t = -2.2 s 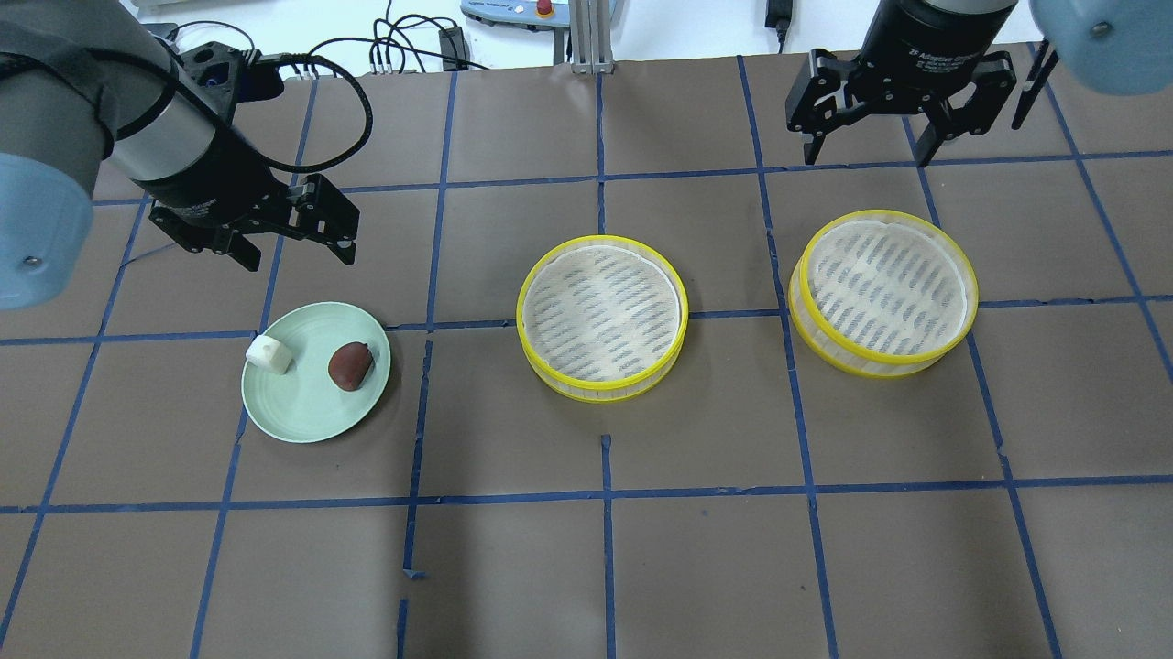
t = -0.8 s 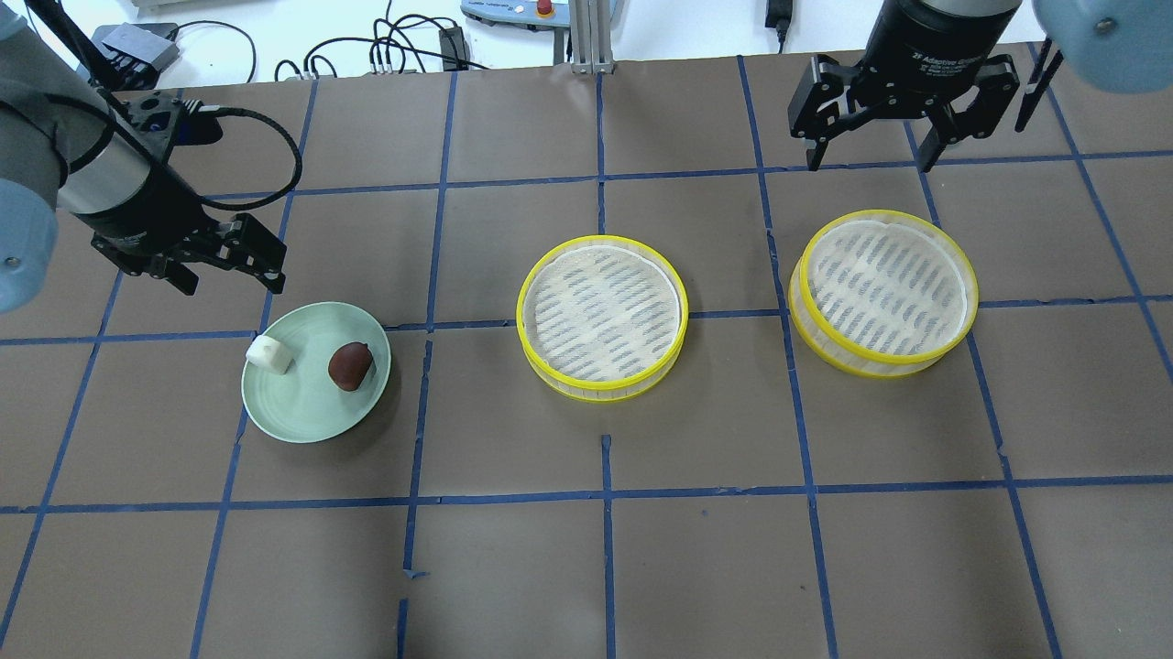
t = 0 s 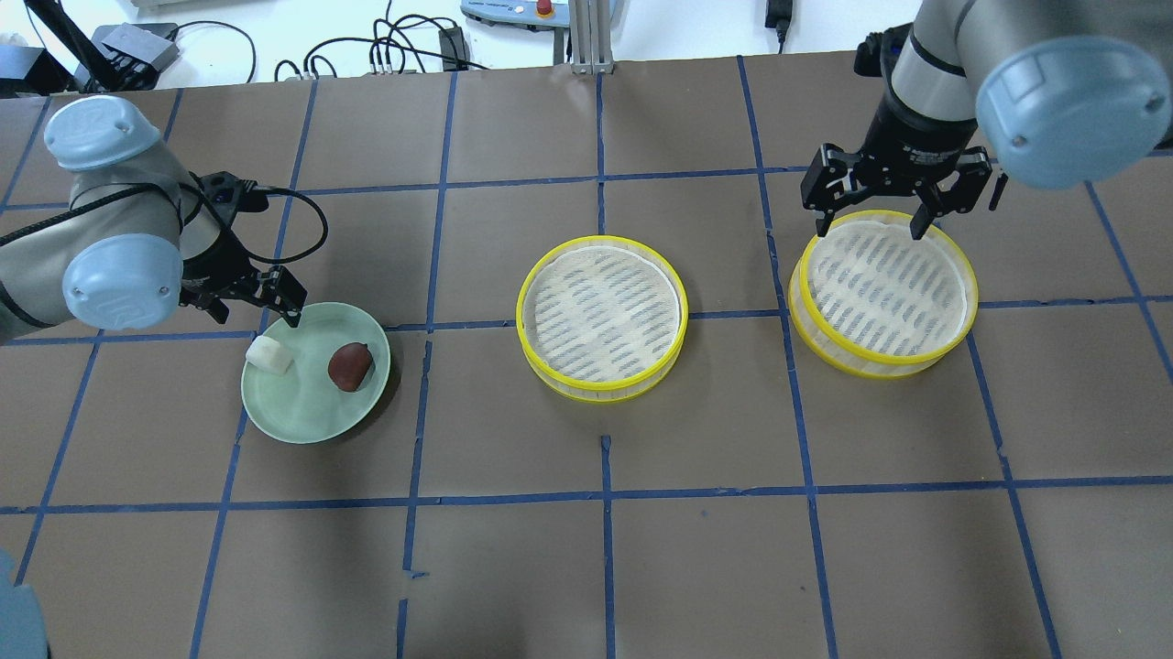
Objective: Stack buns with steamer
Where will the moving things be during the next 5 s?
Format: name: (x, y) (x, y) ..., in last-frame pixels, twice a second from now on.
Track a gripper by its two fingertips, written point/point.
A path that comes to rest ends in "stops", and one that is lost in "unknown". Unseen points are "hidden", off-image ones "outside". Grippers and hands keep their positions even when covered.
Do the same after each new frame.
white bun: (269, 353) (271, 354) (274, 353) (300, 335) (410, 314) (512, 295) (524, 300) (536, 306) (544, 309) hidden hidden
yellow-rimmed steamer basket: (883, 293) (883, 293) (883, 293) (883, 292) (880, 291) (877, 288) (867, 273) (857, 257) (812, 253) (700, 271) (603, 287)
robot's left gripper: (229, 319)/(294, 322) (258, 346)/(304, 348) (280, 352)/(286, 352) (277, 326)/(283, 326) (390, 290)/(397, 289) (512, 288)/(518, 286) (550, 298)/(570, 287) (500, 286)/(564, 262) (364, 286)/(433, 281) (306, 342)/(369, 340) (321, 367)/(368, 365)
robot's right gripper: (824, 226)/(912, 228) (894, 244)/(969, 244) (939, 248)/(1007, 246) (938, 262)/(1004, 260) (937, 278)/(987, 277) (956, 280)/(961, 280) (985, 244)/(991, 244) (998, 231)/(1005, 231) (885, 243)/(891, 243) (724, 276)/(730, 277) (693, 295)/(699, 296)

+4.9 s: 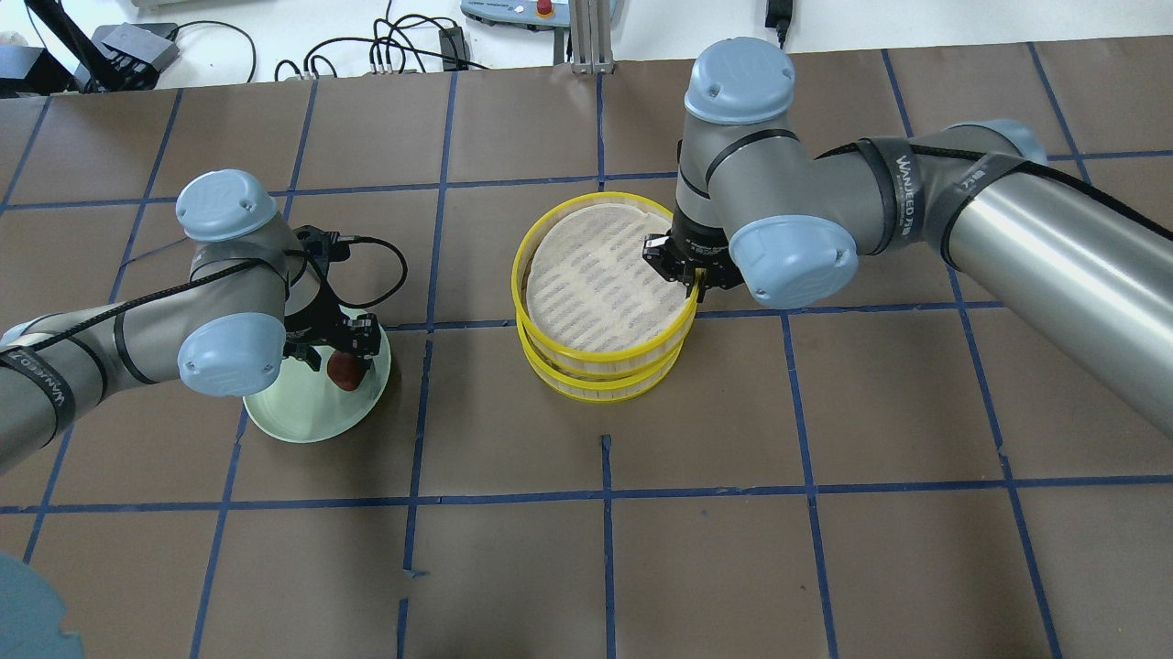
brown bun: (346, 368) (341, 363) (320, 315) (332, 273) (365, 246) (388, 230) (437, 225) (526, 245) (527, 256) (580, 272) (653, 256)
robot's left gripper: (318, 366)/(370, 364) (337, 359)/(349, 359) (315, 314)/(323, 313) (321, 263)/(331, 262) (370, 236)/(377, 235) (395, 221)/(401, 221) (459, 219)/(465, 218) (527, 243)/(535, 240) (518, 257)/(571, 234) (524, 270)/(595, 236) (511, 255)/(584, 232)
robot's right gripper: (694, 292)/(700, 293) (692, 303)/(698, 303) (690, 300)/(695, 301) (688, 298)/(694, 299) (680, 299)/(702, 302) (667, 270)/(738, 277) (753, 215)/(844, 218) (835, 211)/(944, 211) (837, 209)/(947, 208) (825, 201)/(933, 203) (824, 200)/(932, 202)

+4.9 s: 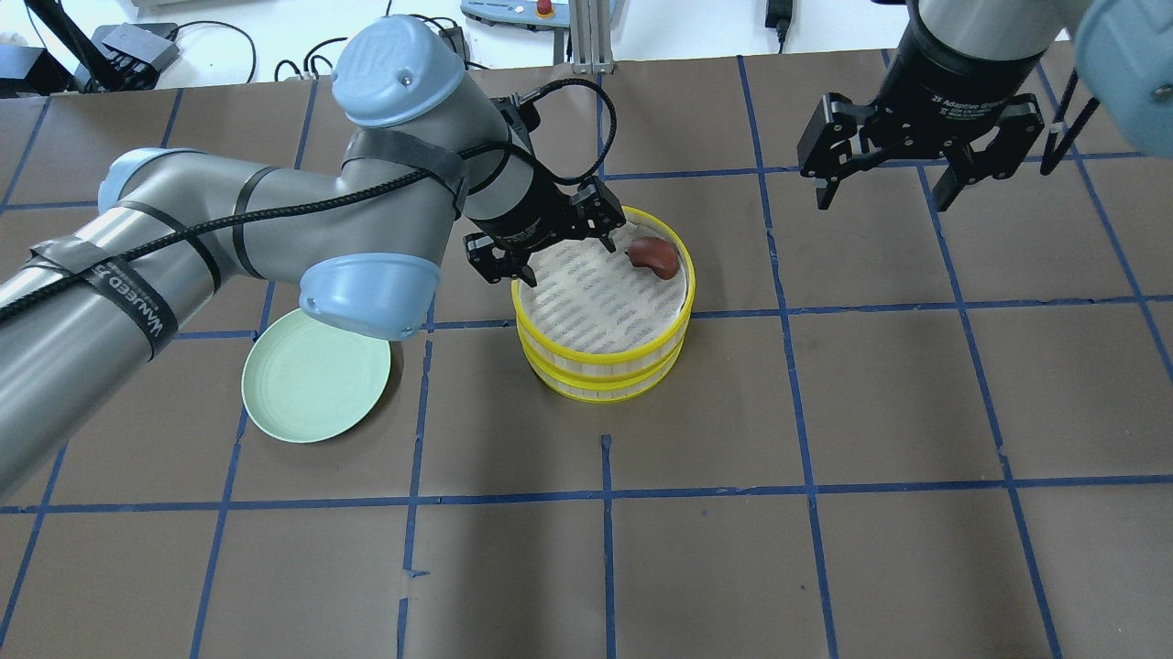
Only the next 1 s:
robot's left gripper: (526, 263)/(599, 237) (428, 221)/(501, 208) (304, 203)/(382, 202)

